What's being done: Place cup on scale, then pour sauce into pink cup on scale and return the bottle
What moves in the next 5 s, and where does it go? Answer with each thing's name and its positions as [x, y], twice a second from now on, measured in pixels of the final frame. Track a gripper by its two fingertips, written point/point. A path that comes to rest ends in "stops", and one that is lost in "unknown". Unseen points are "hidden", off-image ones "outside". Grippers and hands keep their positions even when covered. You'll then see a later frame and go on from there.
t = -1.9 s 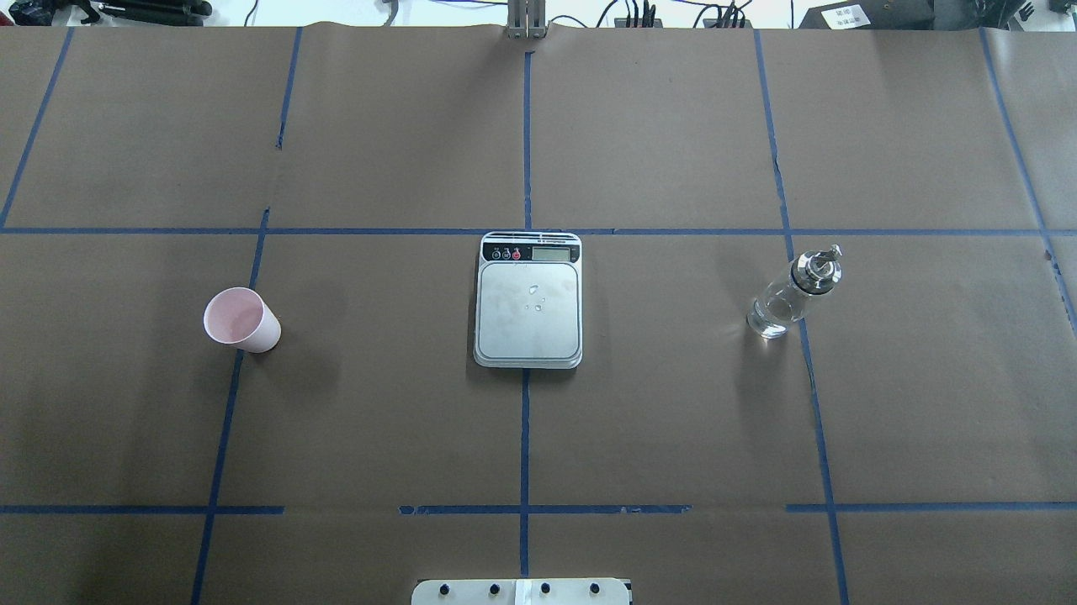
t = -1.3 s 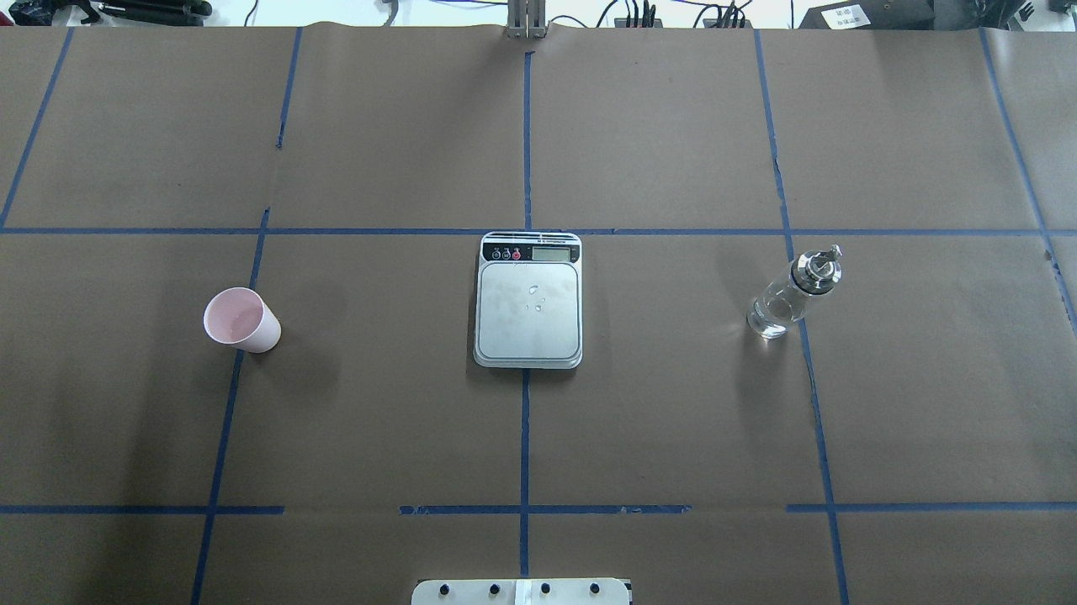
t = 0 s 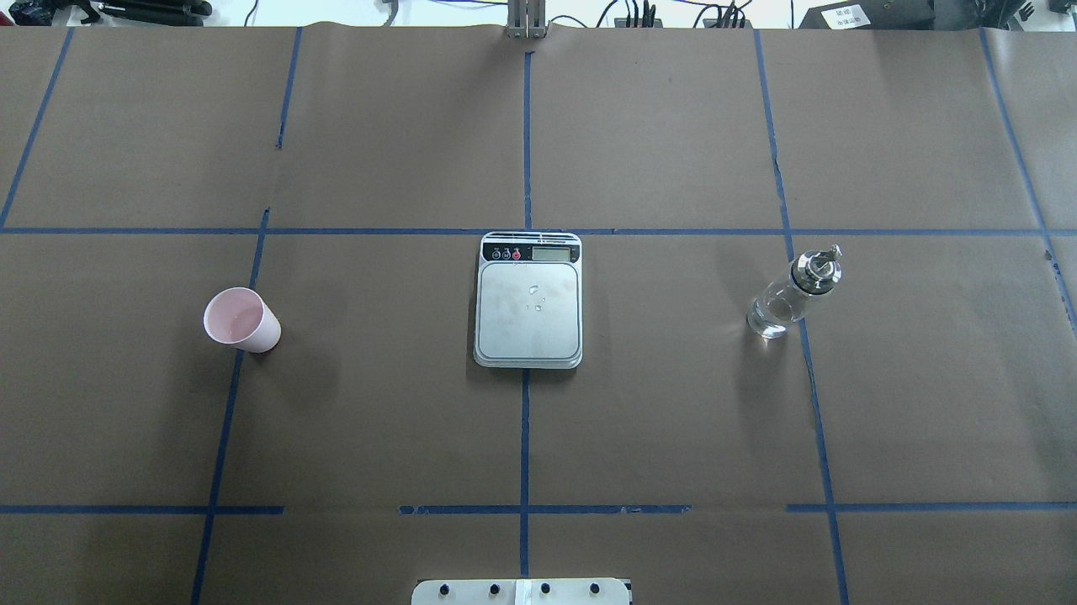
pink cup: [242, 319] [242, 319] [242, 319] [242, 319] [242, 319] [242, 319] [246, 322] [281, 313] [361, 287] [434, 275] [493, 282]
robot's left gripper: outside [83, 235]/[130, 244] [163, 279]/[200, 283] [187, 286]/[220, 289] [199, 304]/[228, 308] [206, 317]/[232, 321] [220, 321]/[221, 321] [246, 315]/[247, 315] [330, 282]/[332, 283] [418, 260]/[419, 260] [485, 264]/[487, 264]

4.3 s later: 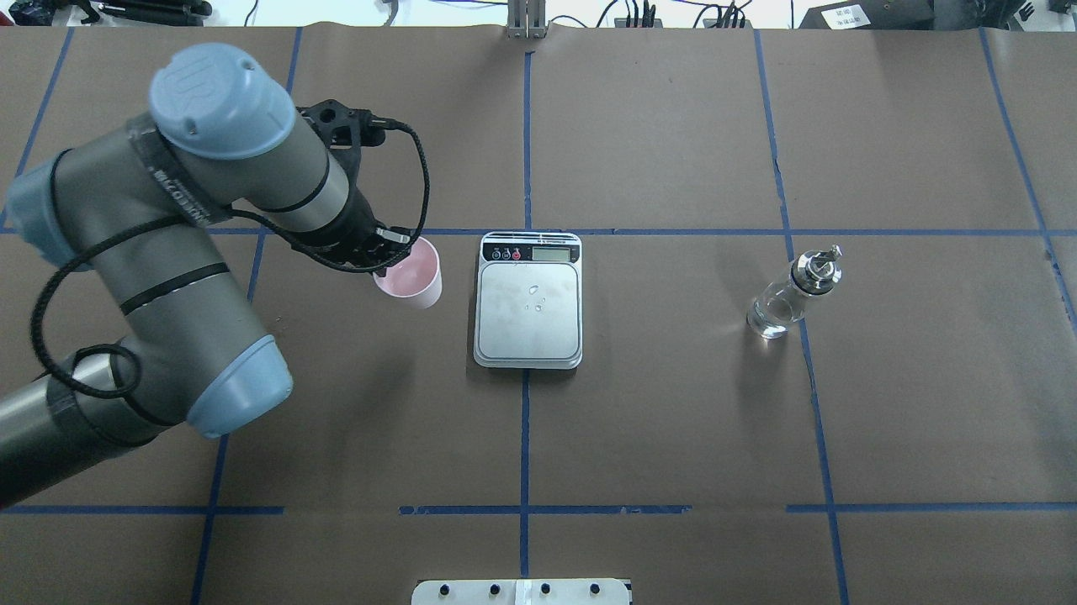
pink cup: [409, 272] [468, 279] [527, 286] [530, 292] [531, 291] [530, 286] [527, 279] stops
robot's left gripper: [380, 270]/[382, 270] [466, 258]/[468, 258] [498, 281]/[500, 281] [503, 291]/[505, 291] [504, 288]/[506, 288] [499, 274]/[501, 274] [499, 269]/[501, 269] [491, 269]/[510, 269] [445, 243]/[503, 248] [263, 149]/[326, 176] outside/[21, 91]
robot's right gripper: outside outside outside outside outside outside outside outside outside outside [995, 235]/[1025, 196]

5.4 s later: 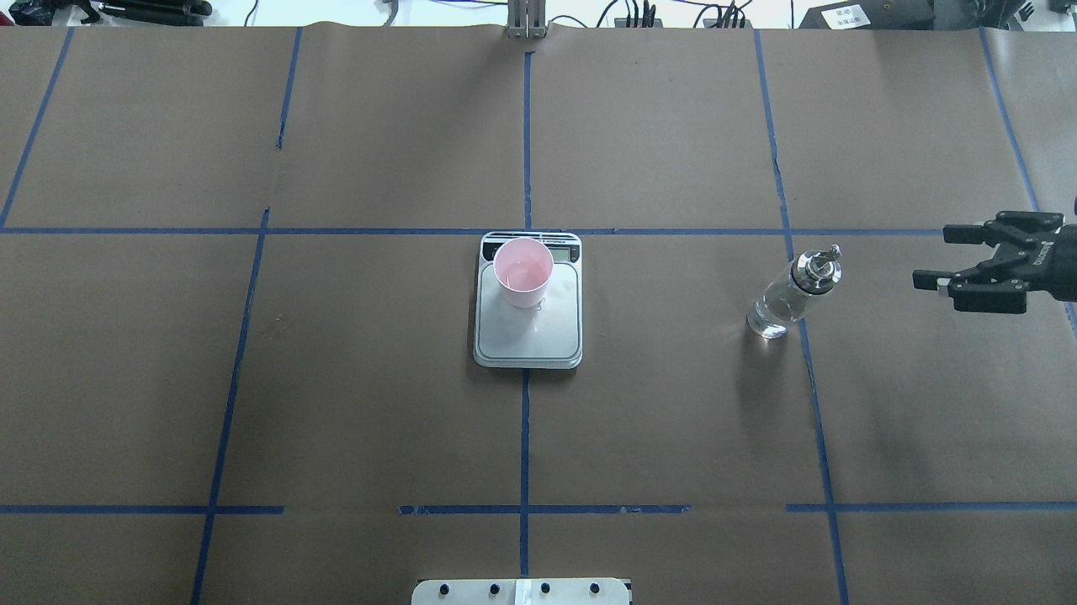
robot's right gripper: [909, 279]/[938, 237] [849, 326]/[883, 283] [815, 343]/[856, 302] [810, 340]/[855, 303] [788, 337]/[832, 300] [770, 333]/[814, 296] [768, 329]/[812, 292] [760, 312]/[806, 278] [756, 303]/[802, 270] [759, 296]/[793, 272] [759, 298]/[791, 274]

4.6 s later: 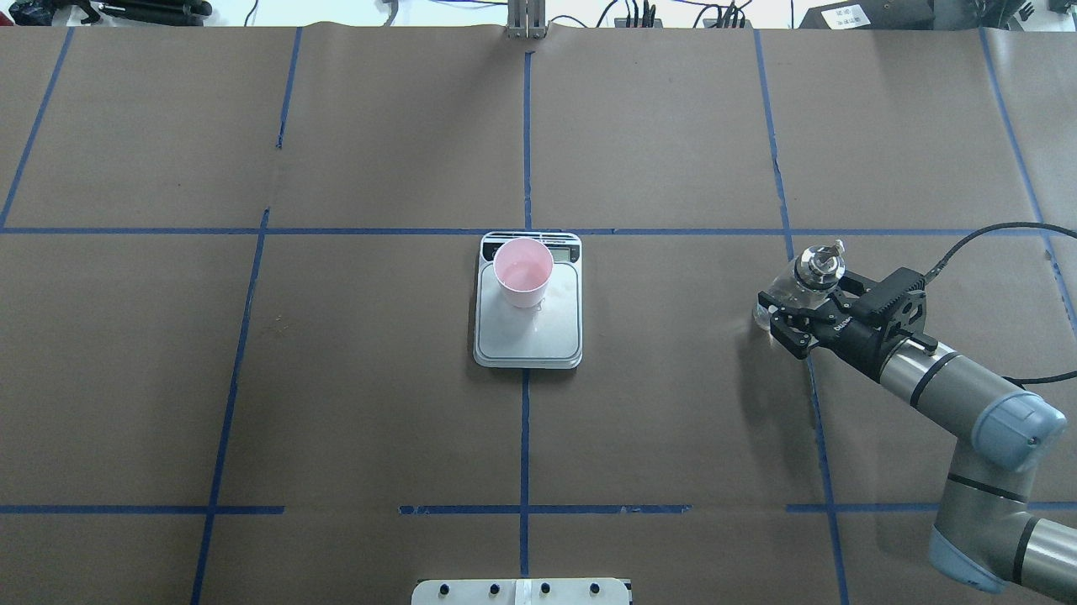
clear glass bottle with metal spout: [798, 289] [796, 286] [796, 279] [750, 263] [692, 243] [646, 231] [636, 233] [644, 237] stops
robot's right gripper: [759, 296]/[792, 272] [759, 298]/[791, 273] [757, 293]/[783, 260] [717, 286]/[736, 246] [668, 272]/[682, 228] [628, 262]/[638, 216] [625, 265]/[631, 219] [643, 265]/[647, 219] [656, 269]/[657, 220] [662, 272]/[662, 223] [662, 277]/[661, 228]

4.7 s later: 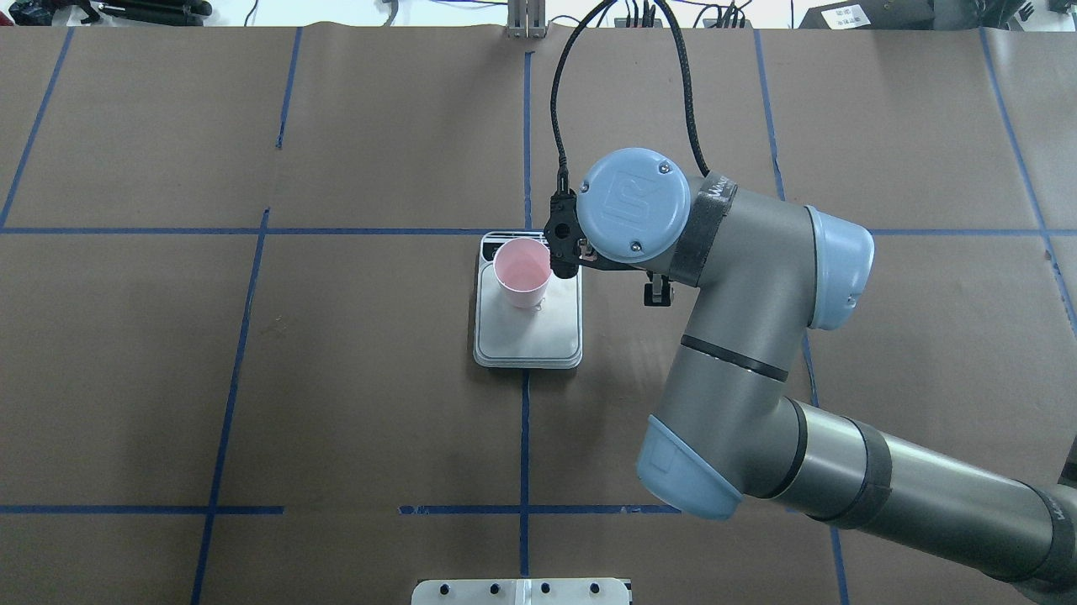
clear glass bottle with metal spout: [644, 245] [644, 241] [643, 236] [643, 232] [643, 229] stops
robot's right gripper: [663, 275]/[663, 225] [658, 275]/[657, 226] [648, 271]/[646, 223] [658, 270]/[656, 221] [671, 262]/[668, 213] [678, 257]/[674, 207] [682, 253]/[677, 202] stops

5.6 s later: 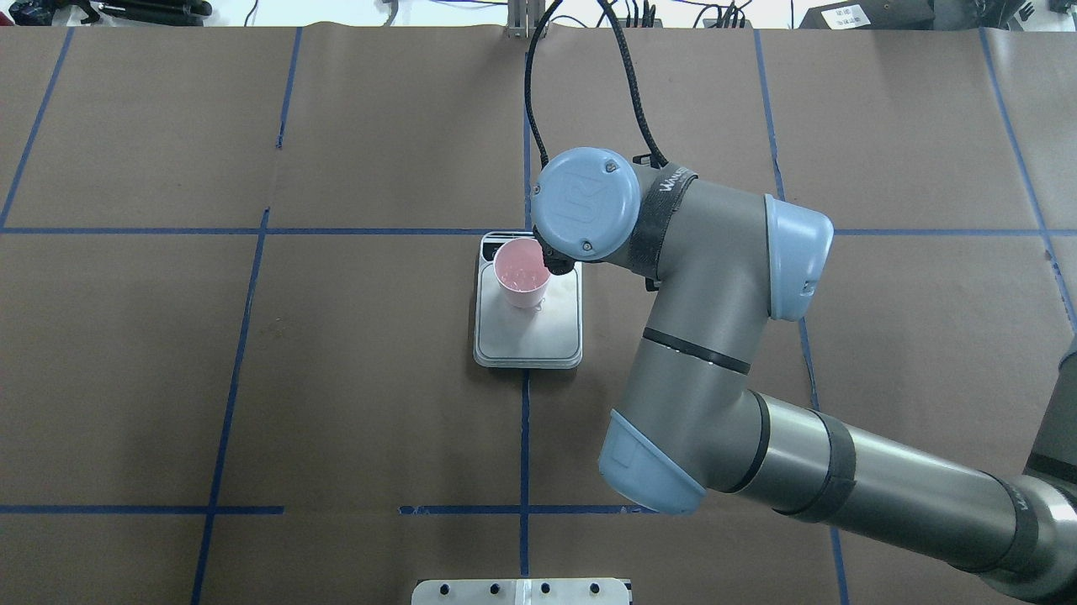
clear glass bottle with metal spout: [640, 234] [641, 228] [655, 212] [694, 213] [738, 231] [773, 250] [805, 267] [815, 273] [812, 276] [797, 284] [789, 293]
robot's right gripper: [673, 255]/[667, 205] [649, 253]/[647, 204] [654, 245]/[652, 196] [689, 253]/[685, 205] [720, 270]/[719, 223] [755, 287]/[752, 242] [784, 303]/[780, 259] [792, 307]/[788, 265] [790, 309]/[787, 267] [772, 314]/[772, 273] [761, 326]/[762, 285]

